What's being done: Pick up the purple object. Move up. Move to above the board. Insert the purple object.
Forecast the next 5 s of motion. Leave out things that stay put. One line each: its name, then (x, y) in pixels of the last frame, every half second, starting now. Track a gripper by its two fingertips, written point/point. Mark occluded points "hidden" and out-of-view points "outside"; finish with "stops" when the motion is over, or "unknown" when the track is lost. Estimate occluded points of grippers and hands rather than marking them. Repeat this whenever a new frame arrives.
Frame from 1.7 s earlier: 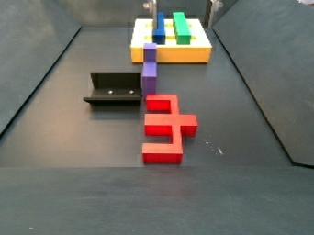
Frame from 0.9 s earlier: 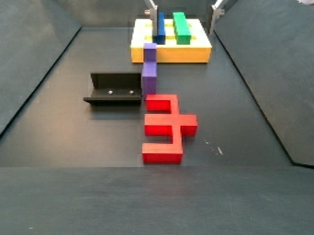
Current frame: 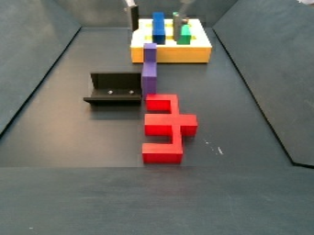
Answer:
gripper: (135, 29)/(174, 38) (129, 25)/(158, 36) (134, 19)/(151, 32) (140, 16)/(145, 30) (141, 27)/(139, 41) (145, 43)/(144, 58) (148, 45)/(148, 61) (149, 47)/(148, 63) (149, 51)/(148, 58) (149, 47)/(148, 54) (148, 48)/(148, 55)

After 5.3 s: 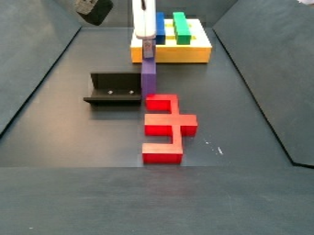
purple three-pronged block: (149, 69) (147, 45) (147, 5) hidden hidden hidden hidden hidden hidden hidden hidden
gripper: (147, 48)/(147, 55) (146, 28)/(146, 34) outside outside outside outside outside outside outside outside outside

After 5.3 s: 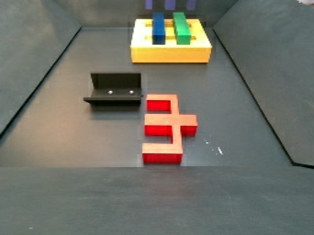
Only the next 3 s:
purple three-pronged block: (170, 1) (171, 3) (170, 7) (169, 10) (169, 12) (169, 13) (168, 16)
gripper: outside outside outside outside outside (162, 0)/outside (161, 3)/(172, 3)

